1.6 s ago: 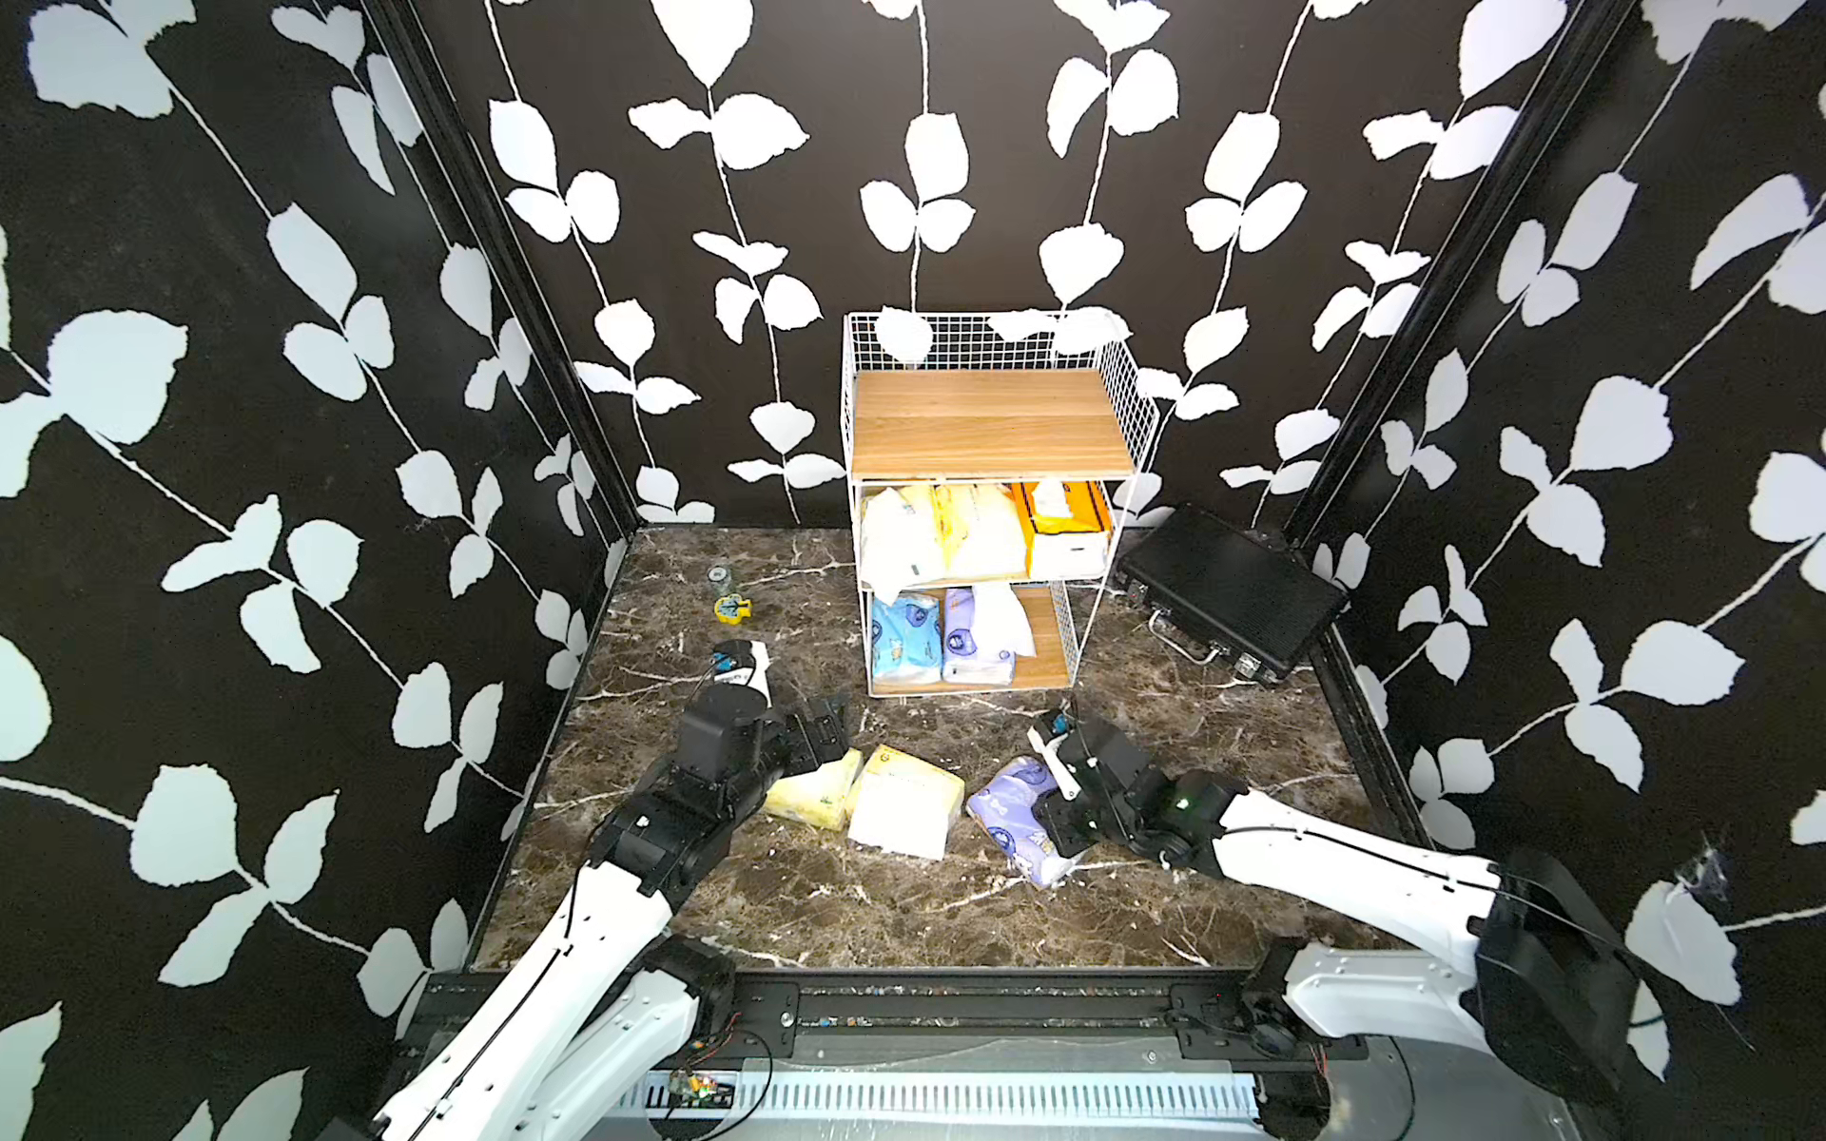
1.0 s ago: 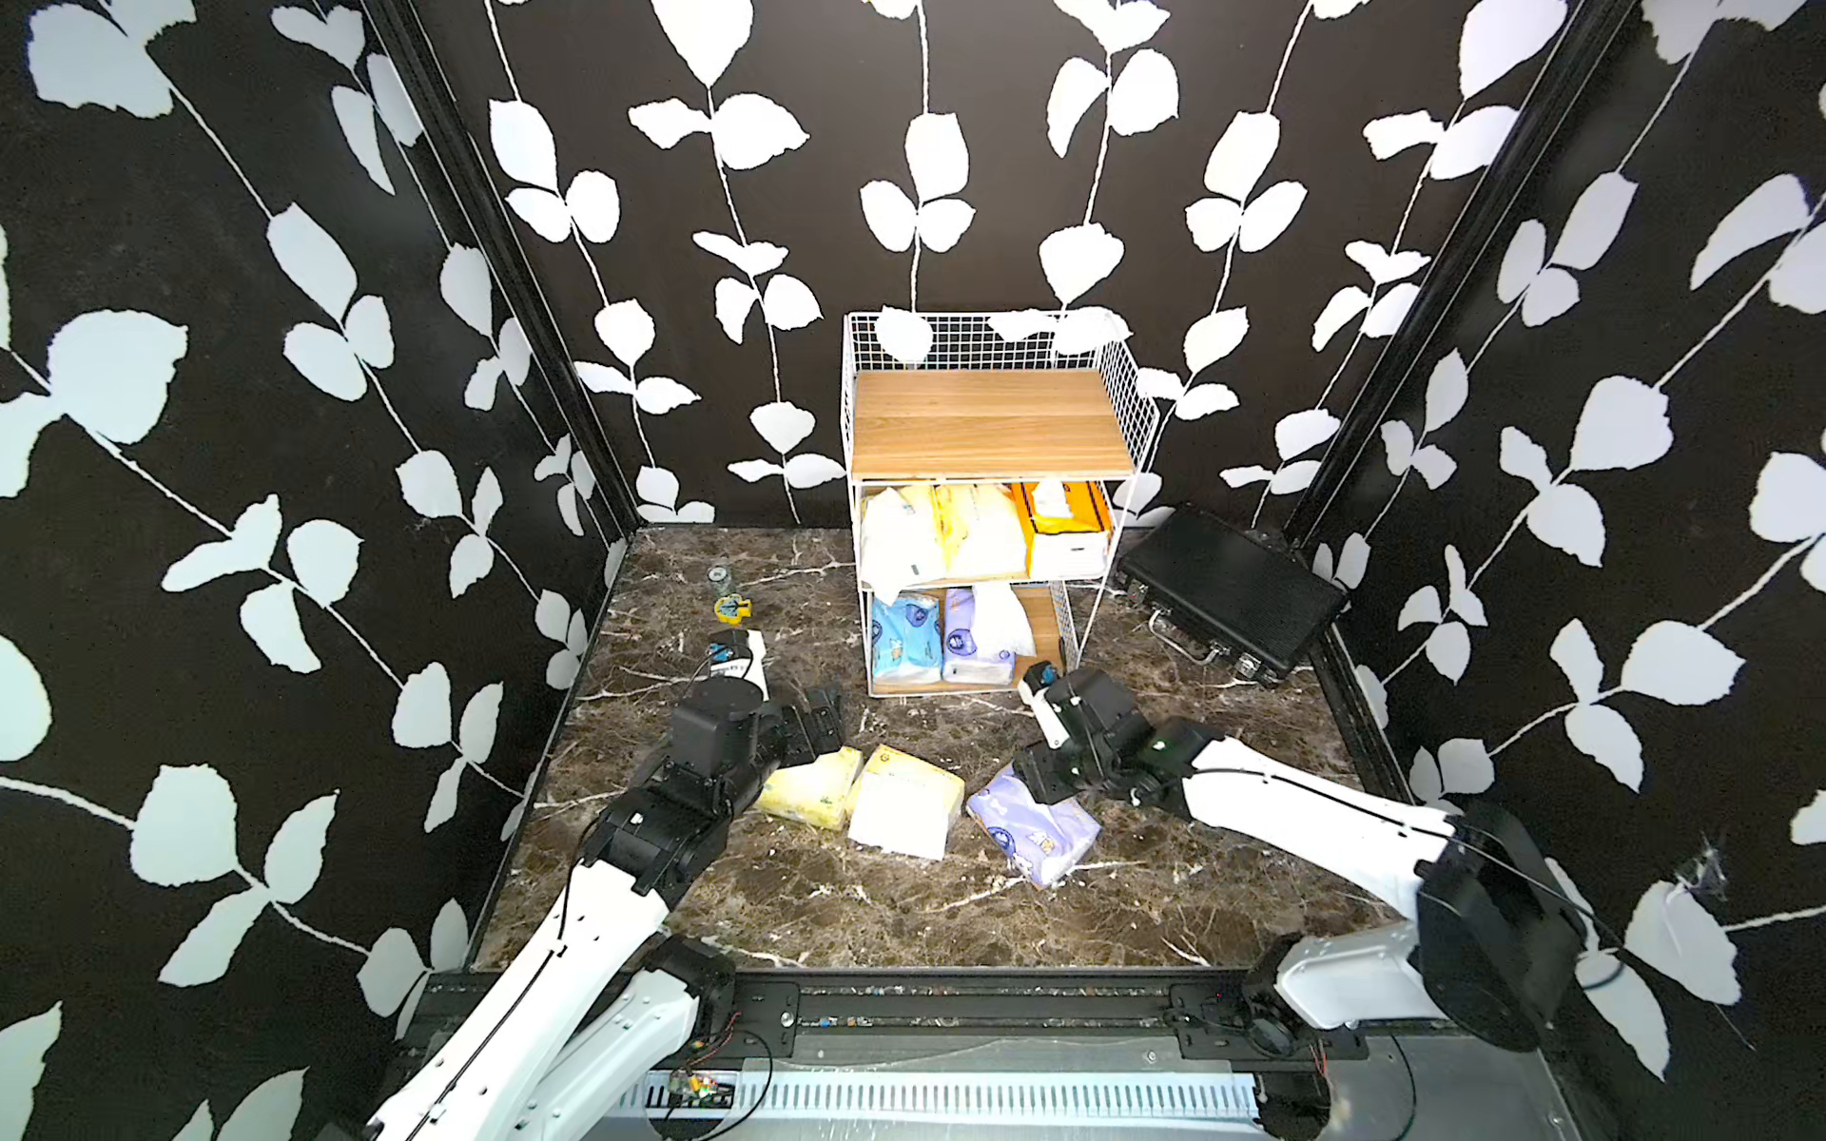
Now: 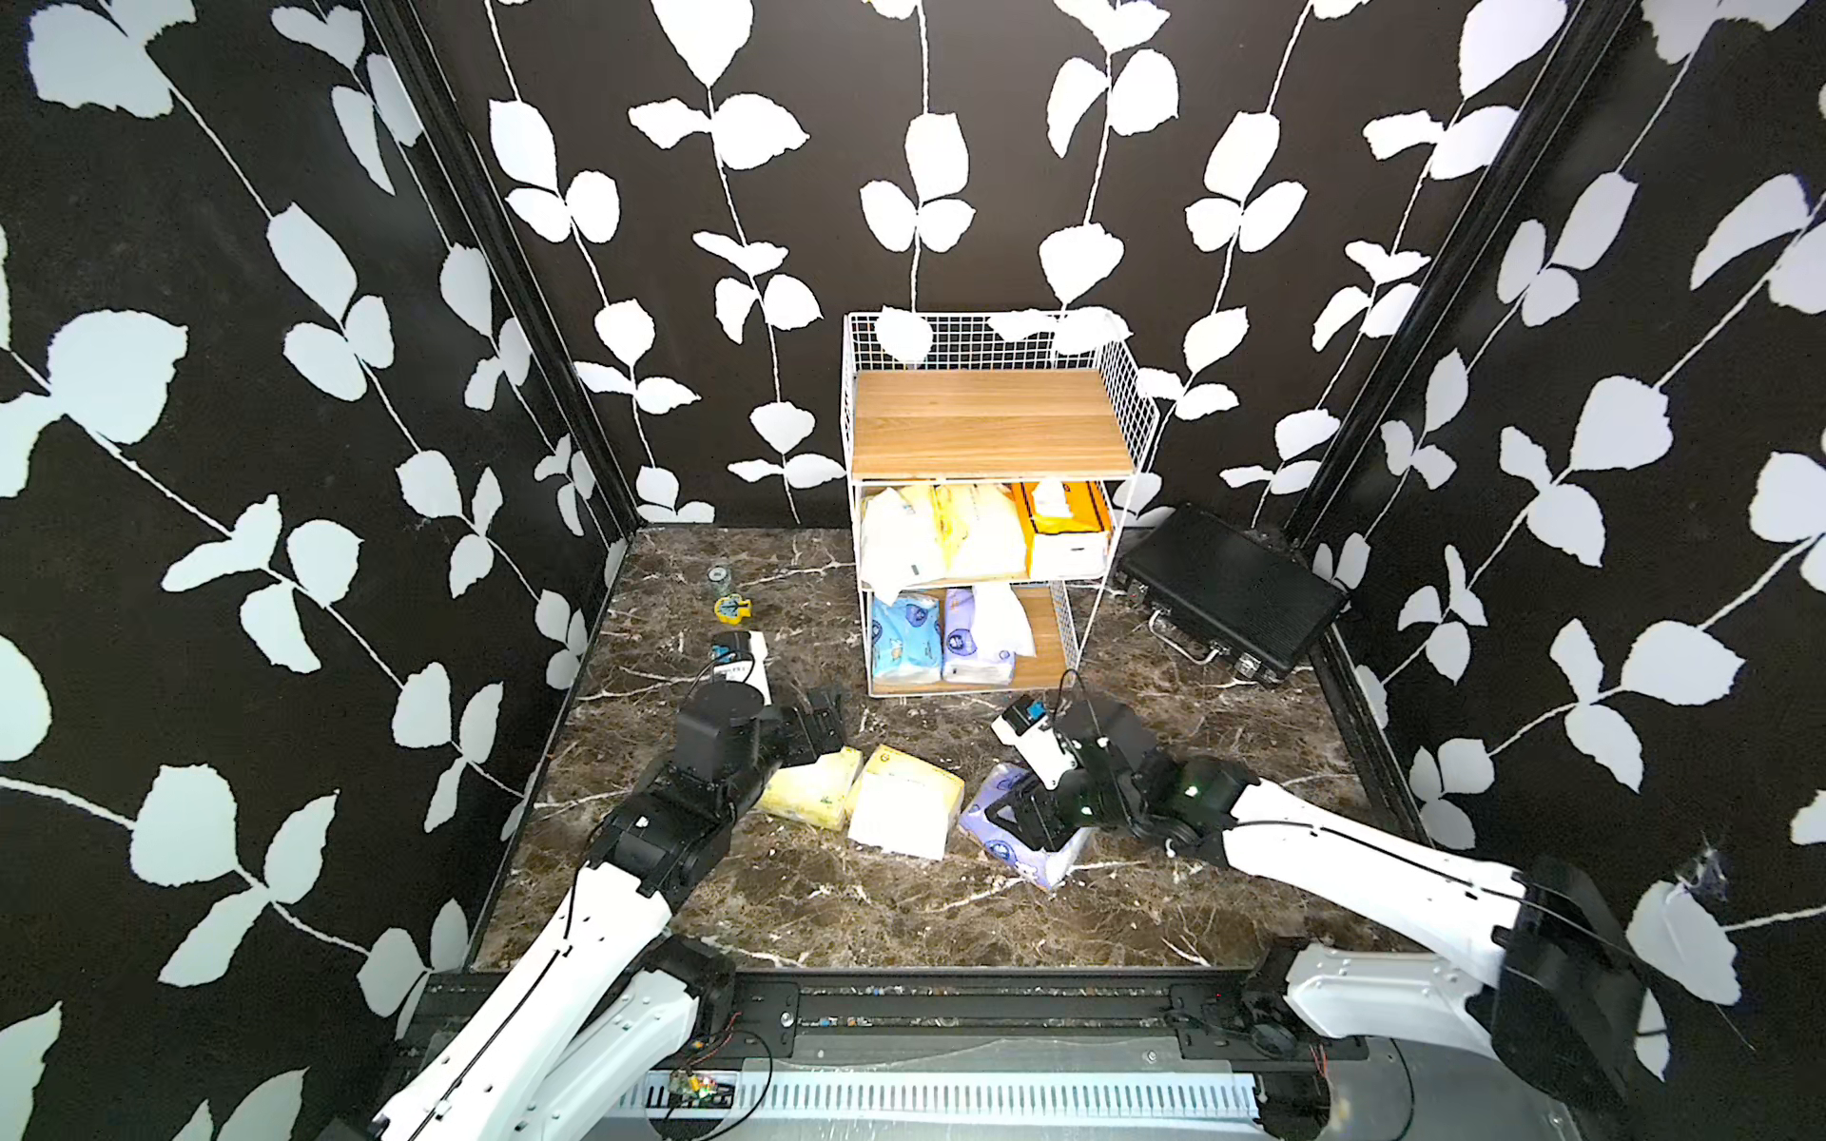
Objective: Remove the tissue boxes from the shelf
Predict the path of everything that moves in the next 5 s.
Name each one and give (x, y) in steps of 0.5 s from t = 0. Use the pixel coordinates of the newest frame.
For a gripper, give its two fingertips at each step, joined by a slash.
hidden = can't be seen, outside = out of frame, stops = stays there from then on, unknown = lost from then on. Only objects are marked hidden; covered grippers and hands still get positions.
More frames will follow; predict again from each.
yellow pack with protruding white tissue: (899, 536) (899, 536) (899, 536) (899, 536) (899, 536) (899, 536) (899, 533) (899, 533) (903, 544) (915, 574) (958, 659)
robot's left gripper: (777, 693)/(844, 683) (791, 658)/(858, 655) (825, 628)/(889, 628) (809, 635)/(876, 636) (813, 576)/(886, 594) (804, 578)/(876, 594) (808, 578)/(879, 595) (805, 578)/(876, 594) (796, 580)/(869, 595) (775, 581)/(850, 588) (772, 597)/(845, 597)
robot's right gripper: (988, 814)/(1011, 793) (1015, 746)/(1046, 729) (1028, 661)/(1064, 656) (952, 588)/(984, 592) (934, 560)/(969, 564) (912, 549)/(947, 552) (911, 548)/(931, 550) (919, 545)/(926, 545) (932, 546)/(937, 546) (949, 574)/(953, 573) (984, 655)/(988, 653)

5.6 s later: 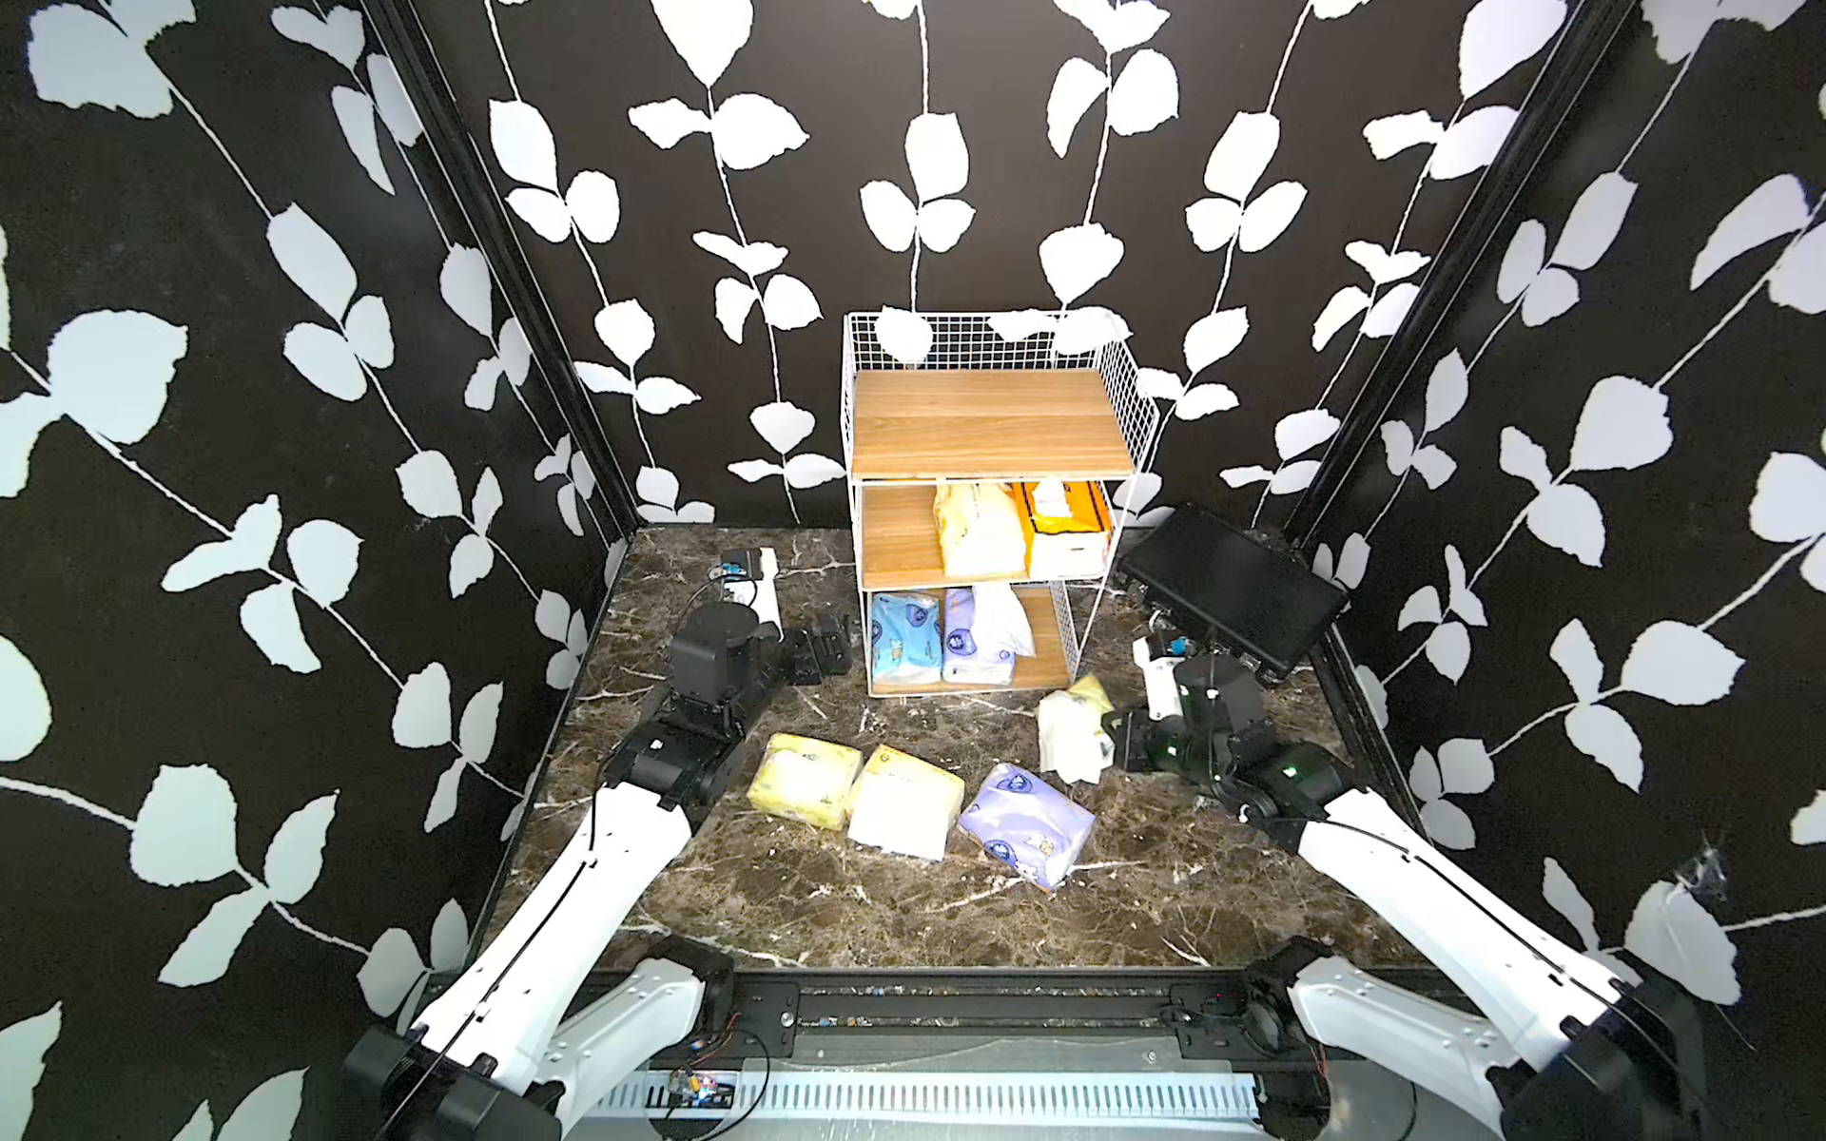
yellow pack with protruding white tissue: (1076, 727) (1134, 748) (1138, 773) (1130, 772) (1122, 777) stops
robot's left gripper: (777, 605)/(848, 603) (780, 609)/(850, 606) (787, 614)/(855, 610) (790, 616)/(857, 612) (804, 614)/(868, 607) (825, 570)/(887, 562) (821, 561)/(885, 555) (826, 566)/(889, 562) (833, 572)/(895, 568) (834, 560)/(897, 556) (841, 553)/(906, 564)
robot's right gripper: (1104, 721)/(1108, 721) (1166, 741)/(1170, 743) (1167, 739)/(1206, 754) (1123, 729)/(1157, 741) (1104, 739)/(1131, 743) (1128, 726)/(1158, 729) (1115, 634)/(1137, 641) (1088, 583)/(1097, 587) (1082, 563)/(1093, 569) (1099, 568)/(1117, 575) (1007, 573)/(1038, 585)

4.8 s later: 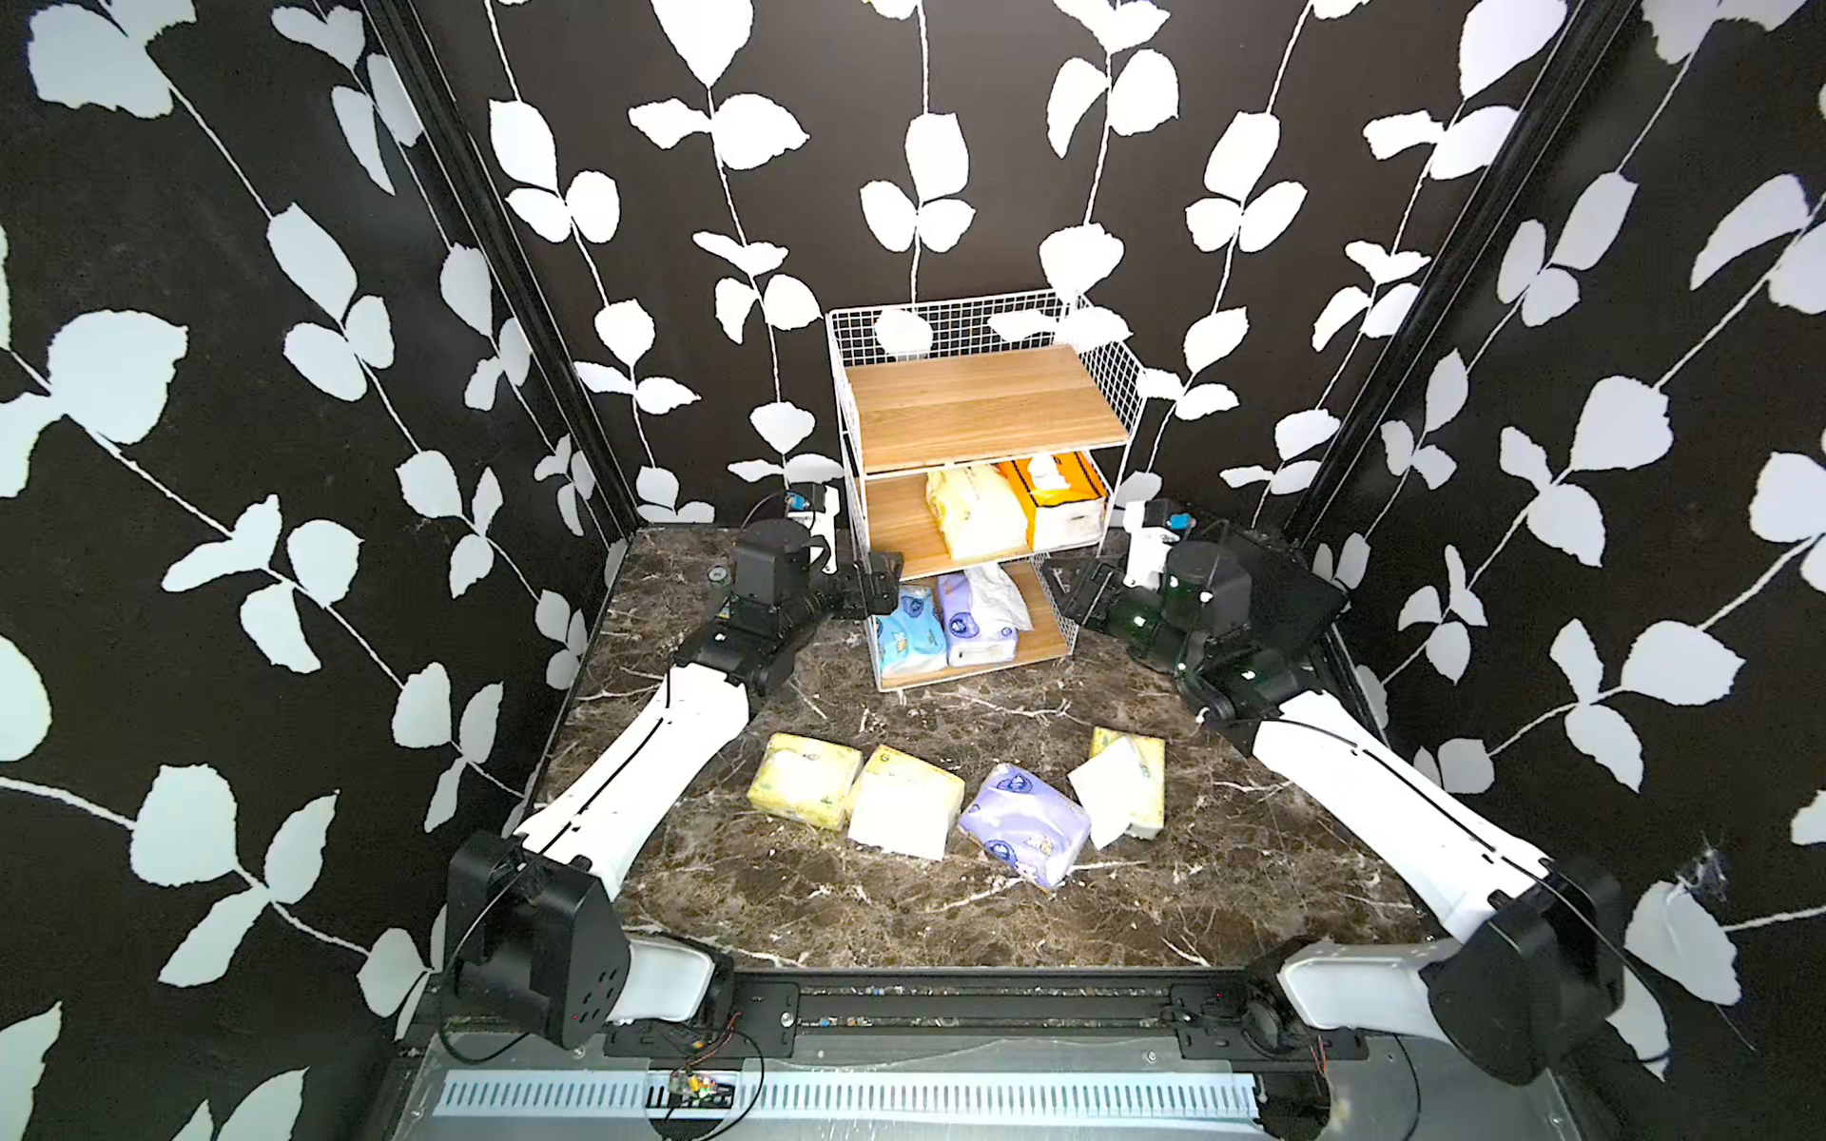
pale orange-yellow tissue pack: (976, 508) (976, 508) (976, 508) (967, 505) (964, 508) (962, 511) (962, 511) (955, 508) (939, 512) (961, 539) (979, 586)
robot's right gripper: (1045, 564)/(1071, 574) (981, 556)/(1017, 569) (969, 525)/(1014, 537) (959, 529)/(996, 537) (976, 534)/(978, 534) (963, 537)/(1006, 542) (961, 543)/(1008, 551) (952, 532)/(993, 539) (974, 533)/(976, 533) (1006, 559)/(1007, 559) (1021, 614)/(1023, 614)

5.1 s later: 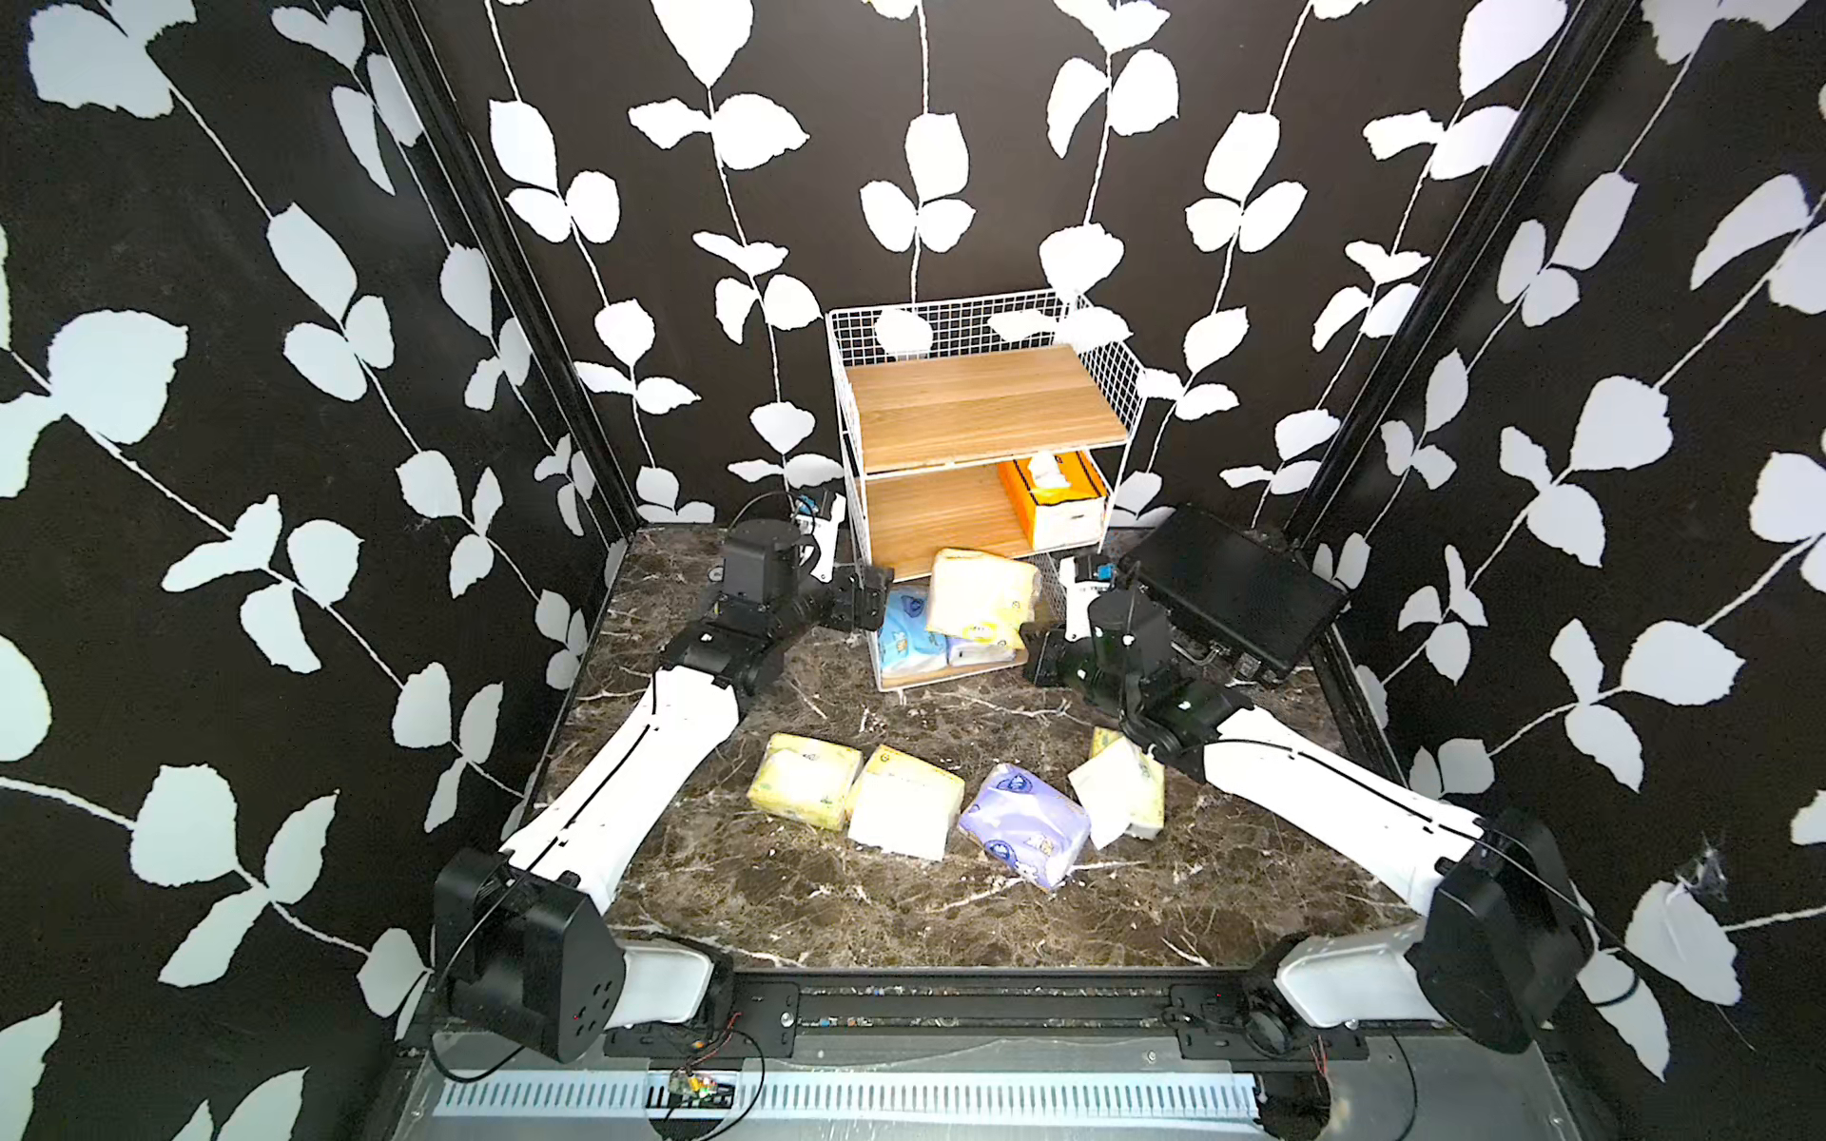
pale orange-yellow tissue pack: (981, 596) (981, 707) (990, 730) (993, 730) (999, 731) stops
robot's right gripper: (1022, 628)/(1023, 628) (1021, 719)/(1022, 719) (1030, 739)/(1062, 738) (986, 687)/(1020, 685) (976, 732)/(1009, 727) (1007, 723)/(1041, 718) (1058, 602)/(1093, 605) (1054, 518)/(1098, 534) (1057, 481)/(1102, 502) (1055, 492)/(1089, 508) (1062, 504)/(1079, 511)

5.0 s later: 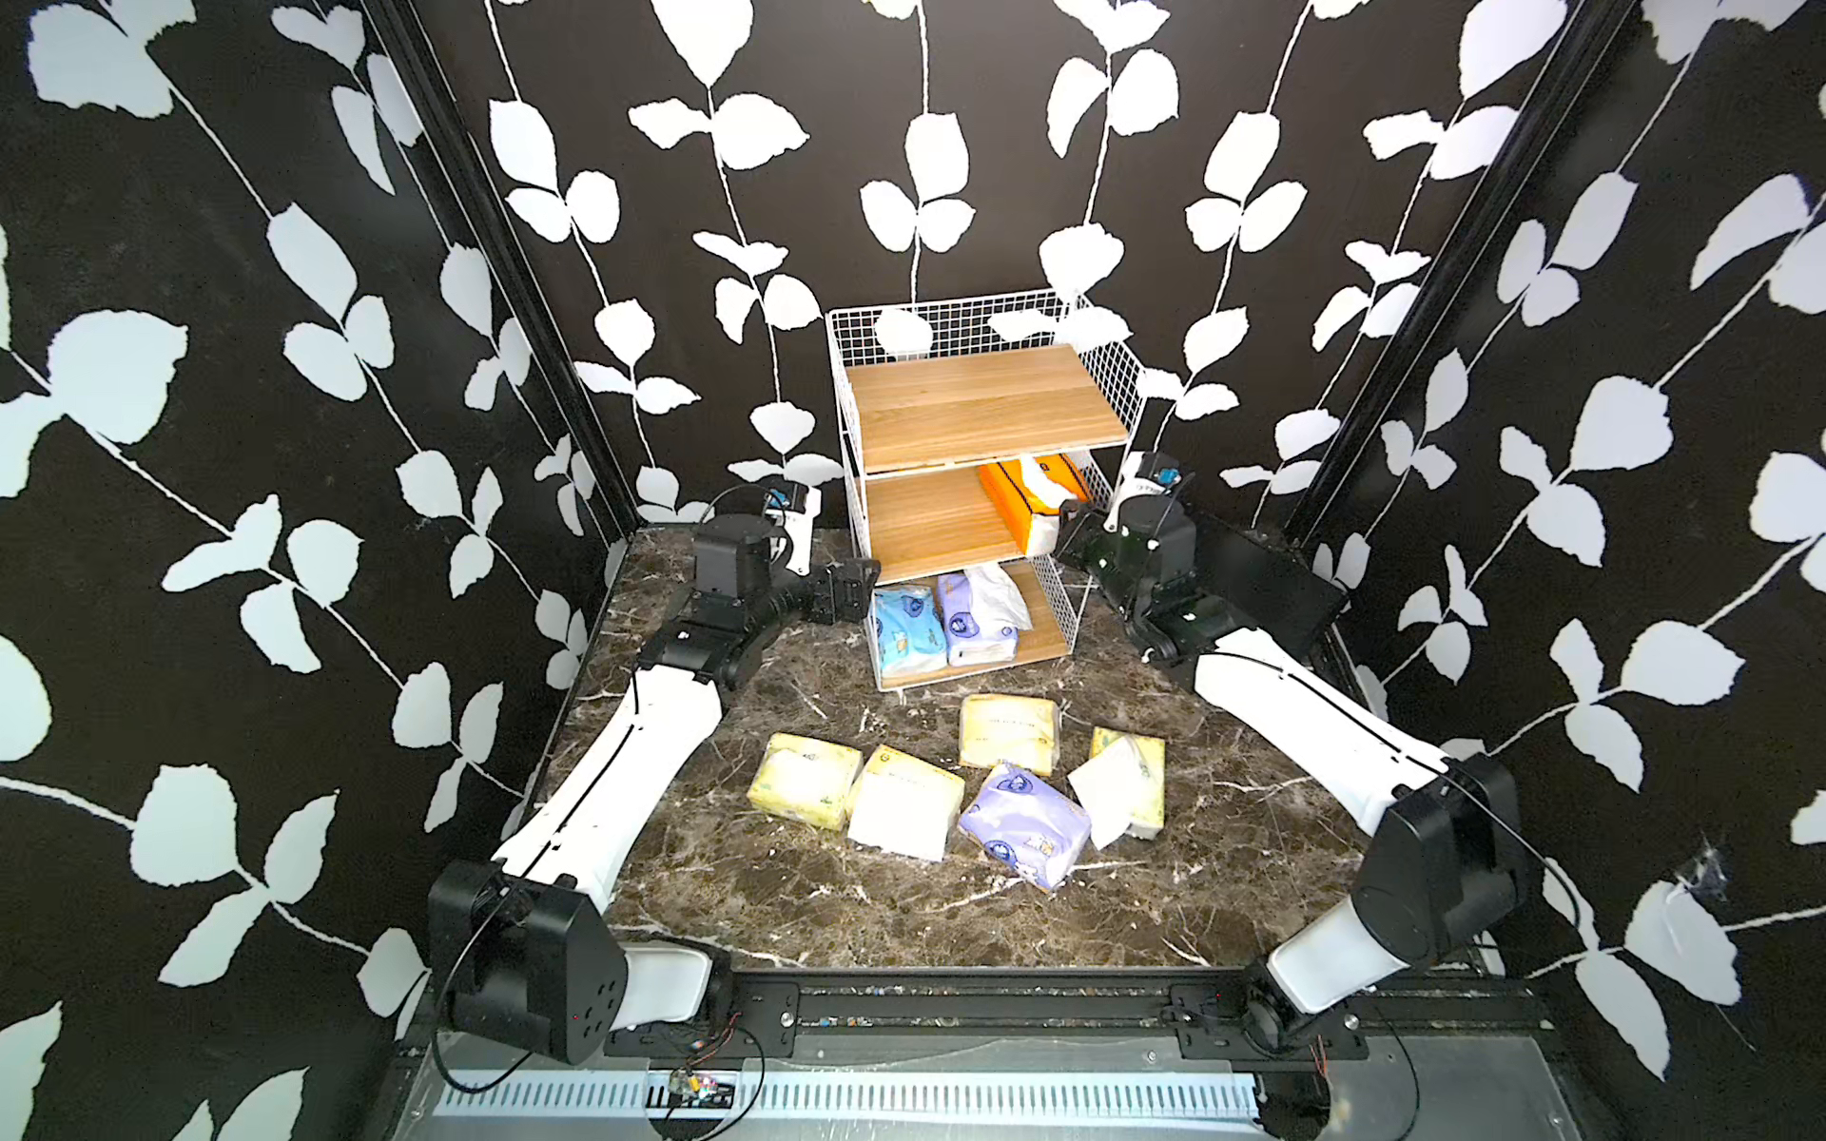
orange tissue box: (1036, 499) (1033, 500) (1030, 501) (1027, 502) (1019, 502) (1013, 513) (1006, 526) (999, 539) (993, 548) (985, 561) (988, 569)
robot's left gripper: (813, 549)/(877, 561) (813, 548)/(878, 561) (814, 549)/(878, 561) (815, 549)/(879, 562) (817, 549)/(880, 562) (819, 551)/(882, 560) (862, 534)/(925, 538) (880, 592)/(937, 590) (931, 597)/(985, 586) (946, 576)/(1001, 562) (974, 570)/(1009, 560)
robot's right gripper: (1062, 504)/(1079, 511) (1051, 524)/(1092, 539) (1049, 506)/(1093, 527) (1035, 503)/(1077, 525) (1053, 508)/(1063, 513) (1061, 514)/(1062, 515) (1052, 544)/(1053, 544) (1056, 543)/(1057, 544) (1054, 550)/(1054, 551) (1043, 565)/(1044, 565) (1042, 582)/(1043, 582)

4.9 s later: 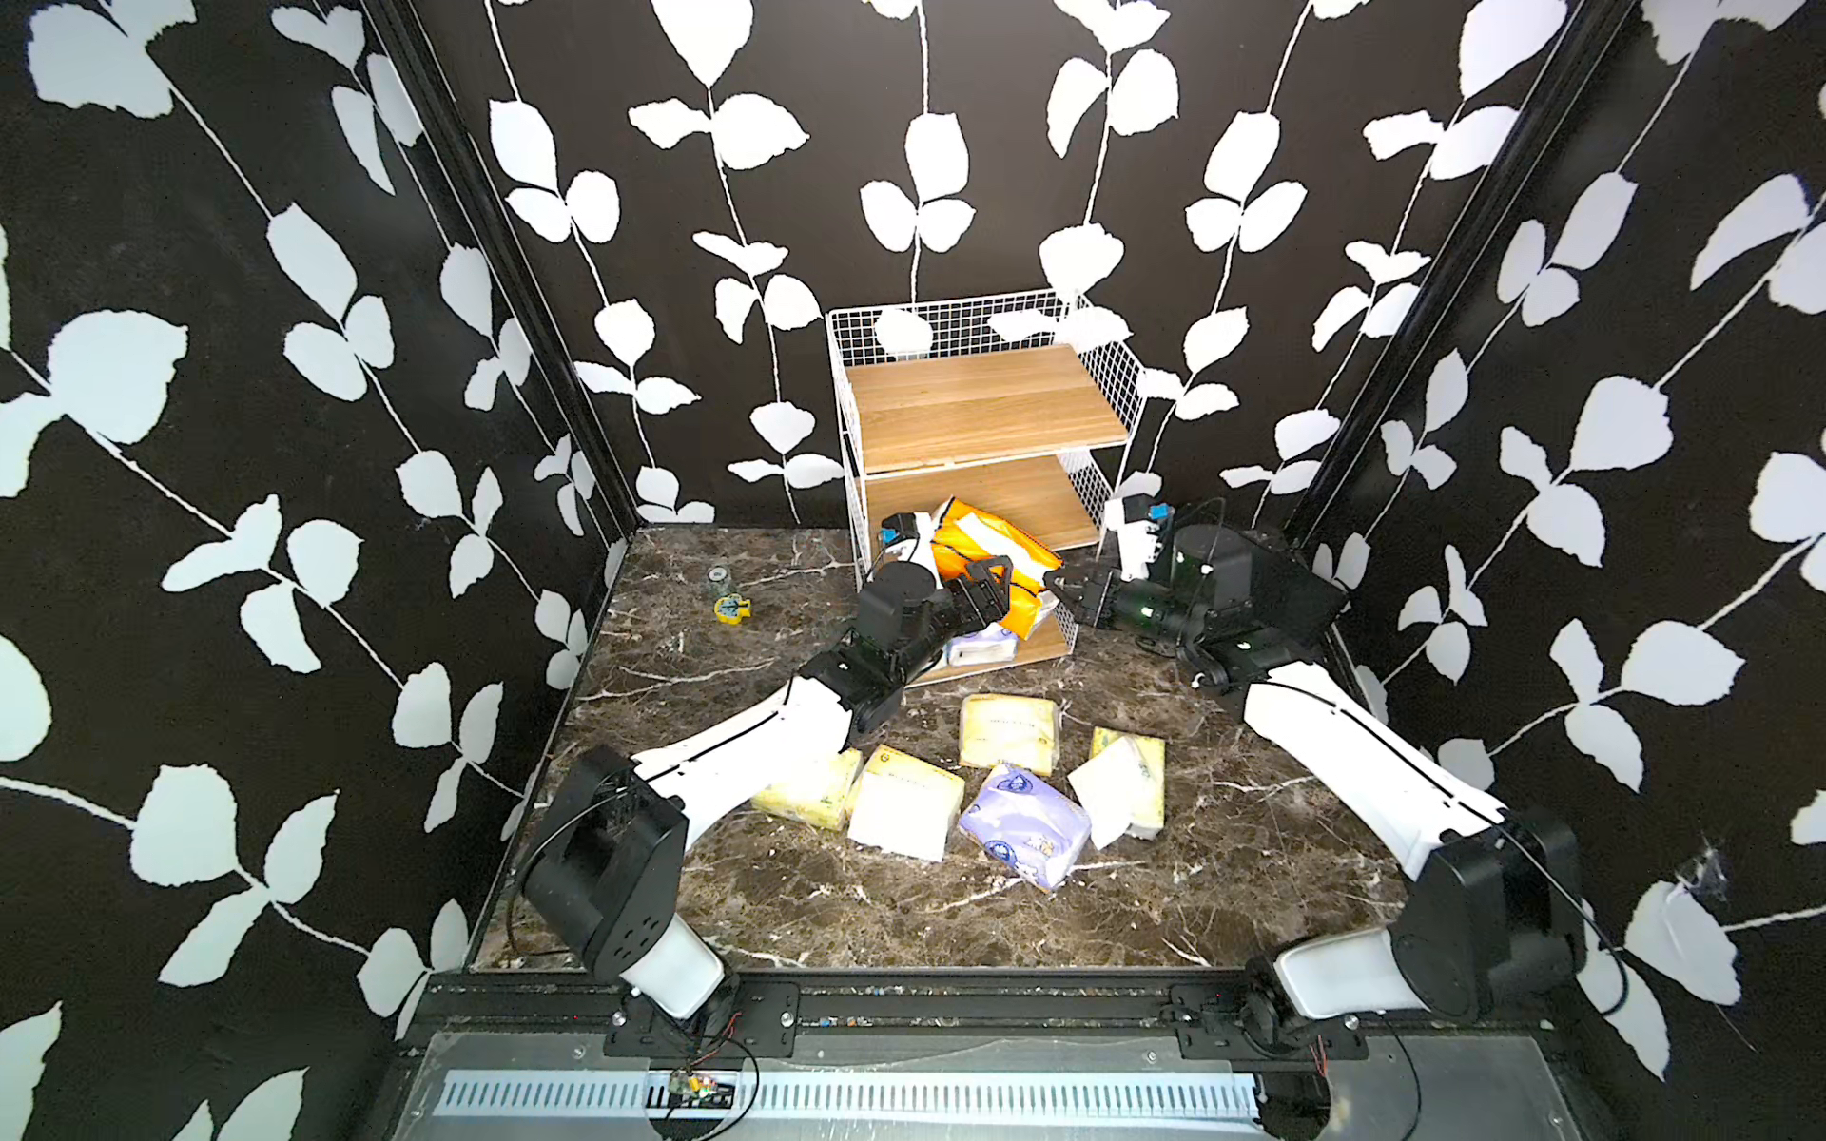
orange tissue box: (987, 568) (990, 576) (910, 662) (875, 685) (840, 708) (835, 702) (829, 694) (807, 697) (782, 701) (762, 705) (764, 705)
yellow tissue pack: (807, 782) (807, 782) (807, 782) (807, 782) (807, 782) (807, 782) (807, 782) (796, 789) (782, 797) stops
robot's left gripper: (967, 572)/(1010, 559) (981, 575)/(1006, 570) (889, 657)/(919, 656) (786, 712)/(831, 708) (800, 693)/(841, 685) (730, 690)/(782, 668) (663, 729)/(714, 685) (629, 710)/(679, 661) (637, 719)/(681, 669) (689, 721)/(723, 675) (733, 711)/(766, 671)
robot's right gripper: (1043, 579)/(1043, 580) (1036, 593)/(1044, 593) (1018, 614)/(1044, 613) (989, 633)/(1015, 630) (981, 653)/(1004, 648) (913, 716)/(943, 703) (835, 722)/(871, 704) (781, 711)/(816, 692) (750, 729)/(785, 707) (811, 652)/(840, 640) (791, 691)/(817, 684)

